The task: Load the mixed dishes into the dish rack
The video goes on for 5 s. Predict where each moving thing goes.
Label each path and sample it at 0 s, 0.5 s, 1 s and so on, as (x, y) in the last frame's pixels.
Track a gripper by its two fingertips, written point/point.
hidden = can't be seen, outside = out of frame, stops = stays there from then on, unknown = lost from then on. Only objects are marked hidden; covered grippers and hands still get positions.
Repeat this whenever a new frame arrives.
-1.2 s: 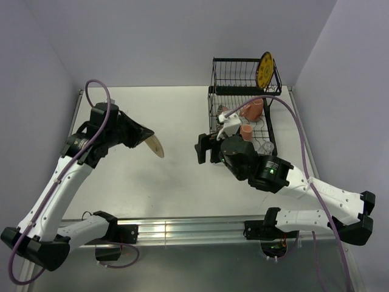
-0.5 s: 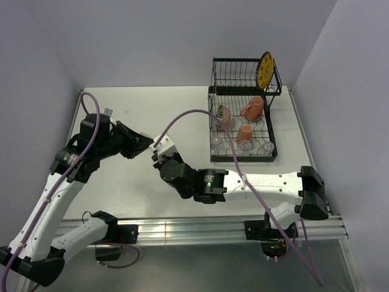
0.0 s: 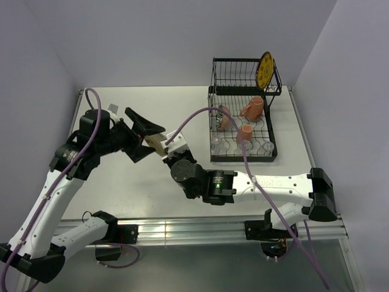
cream plate: (158, 145) (207, 75) hidden hidden hidden hidden hidden hidden (238, 70) stops
robot's left gripper: (154, 148)/(163, 128) (120, 130)/(127, 113) (125, 131)/(139, 117) (132, 134)/(147, 122) (133, 136)/(149, 124) (133, 137)/(150, 126) (134, 138)/(150, 127) (133, 138)/(150, 127) (133, 139)/(150, 128) (136, 144)/(152, 134) (148, 169)/(162, 159)
robot's right gripper: (173, 145)/(173, 145) (218, 91)/(218, 91) (231, 64)/(231, 64) (241, 59)/(241, 59) (245, 62)/(245, 62) (242, 71)/(242, 71) (241, 74)/(241, 74) (239, 76)/(242, 76) (235, 79)/(249, 80) (240, 84)/(261, 87) (224, 142)/(245, 144)

